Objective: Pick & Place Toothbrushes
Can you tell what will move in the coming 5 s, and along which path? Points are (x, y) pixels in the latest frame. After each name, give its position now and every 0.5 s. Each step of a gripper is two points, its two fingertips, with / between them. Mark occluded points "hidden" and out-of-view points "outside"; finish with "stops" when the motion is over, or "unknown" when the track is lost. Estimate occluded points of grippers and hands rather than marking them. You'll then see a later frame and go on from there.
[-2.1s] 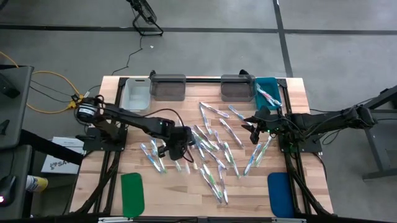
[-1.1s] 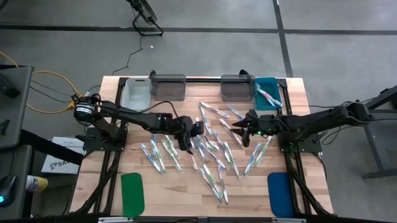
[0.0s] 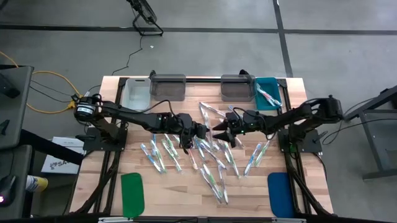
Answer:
wrapped red toothbrush: (208, 128) (208, 128) (209, 131) (228, 116) (247, 100) (263, 94) (267, 94) stops
robot's left gripper: (209, 130)/(209, 130) (208, 131)/(208, 131) (208, 131)/(208, 131) (206, 121)/(204, 121) (201, 119)/(199, 120) (197, 121)/(196, 123) (196, 125)/(194, 127) stops
robot's right gripper: (212, 137)/(212, 130) (207, 137)/(207, 133) (207, 134)/(207, 134) (211, 131)/(211, 130) (239, 103)/(240, 102) (261, 93)/(261, 93) (269, 88)/(269, 88) (269, 91)/(270, 91) (269, 91)/(270, 91) (269, 94)/(270, 93) (267, 95)/(271, 92)

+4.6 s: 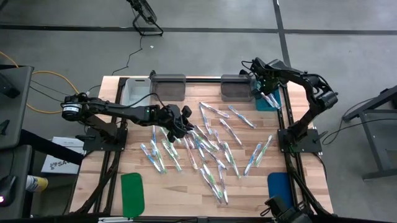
wrapped red toothbrush: (190, 154) (190, 154) (190, 154) (190, 154) (190, 154) (190, 154) (190, 154) (189, 155) (194, 148) (207, 128) (212, 121)
robot's left gripper: (194, 127)/(193, 129) (194, 127)/(193, 129) (192, 128)/(191, 129) (185, 137)/(183, 139) (191, 147)/(185, 149) (191, 148)/(185, 151) (190, 149)/(185, 152) (187, 150)/(187, 150) (194, 145)/(194, 145) (210, 130)/(210, 130) (211, 118)/(211, 118)
robot's right gripper: (269, 94)/(270, 93) (266, 94)/(270, 92) (263, 92)/(266, 91) (254, 107)/(255, 105) (249, 118)/(251, 116) (248, 121)/(250, 119) (248, 121)/(250, 119) (248, 121)/(250, 119) (233, 123)/(234, 121) (226, 131)/(226, 128) (219, 127)/(220, 120)

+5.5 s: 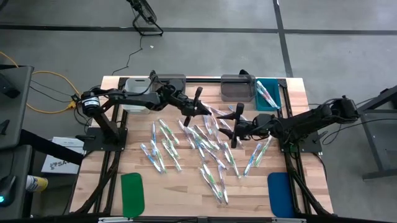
wrapped red toothbrush: (213, 118) (213, 118) (220, 111) (230, 104) (257, 91) (264, 90) (266, 91) (267, 92) (267, 93) stops
robot's left gripper: (211, 115)/(211, 115) (211, 114)/(211, 114) (211, 115)/(211, 115) (212, 109)/(209, 116) (200, 107)/(199, 111) (195, 112)/(195, 112) (193, 116)/(193, 116) stops
robot's right gripper: (215, 128)/(216, 118) (212, 123)/(213, 118) (213, 116)/(213, 115) (226, 99)/(227, 98) (251, 83)/(252, 83) (263, 81)/(263, 81) (261, 81)/(261, 81) (263, 86)/(263, 85) (265, 89)/(265, 88) (267, 90)/(267, 90) (266, 91)/(268, 90)

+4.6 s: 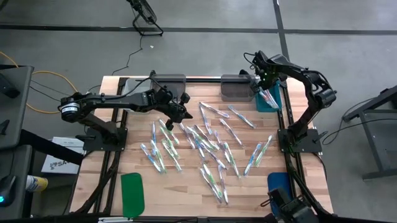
robot's right gripper: (266, 90)/(267, 89) (266, 91)/(269, 90) (264, 88)/(265, 88) (267, 92)/(267, 91) (268, 91)/(268, 91) (265, 108)/(265, 108) (263, 125)/(263, 125) (275, 142)/(273, 137) (268, 149)/(265, 143) (266, 151)/(263, 145) (267, 152)/(267, 150)

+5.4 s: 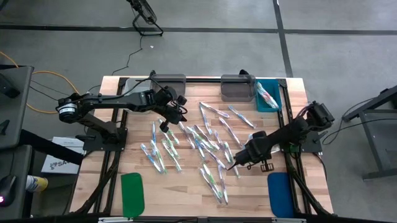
wrapped green toothbrush: (265, 153) hidden hidden hidden hidden hidden (238, 90) stops
robot's right gripper: (267, 152)/(267, 152) (255, 135)/(255, 135) (244, 99)/(244, 99) (238, 84)/(238, 83) (241, 85)/(240, 84) (241, 89)/(241, 84) (238, 104)/(240, 99) (236, 130)/(238, 126) (233, 142)/(236, 139) (229, 146)/(232, 143) (228, 148)/(232, 145)

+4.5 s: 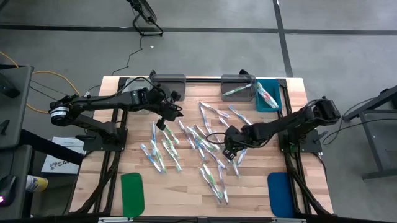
wrapped blue toothbrush: (245, 149) (245, 149) (246, 147) (250, 142) stops
wrapped green toothbrush: (232, 160) (232, 160) (234, 159) (238, 158) (241, 121) (238, 95) (238, 92) stops
robot's left gripper: (183, 115)/(183, 115) (182, 118)/(182, 118) (185, 123)/(185, 123) (178, 126)/(178, 126) (171, 109)/(171, 109) stops
robot's right gripper: (229, 146)/(232, 143) (228, 148)/(232, 145) (229, 151)/(232, 148) (230, 149)/(231, 149) (228, 119)/(229, 119) (230, 91)/(230, 90) (231, 88)/(231, 88) (227, 89)/(226, 88) (227, 88)/(225, 84) (223, 87)/(224, 81) (219, 102)/(221, 98)

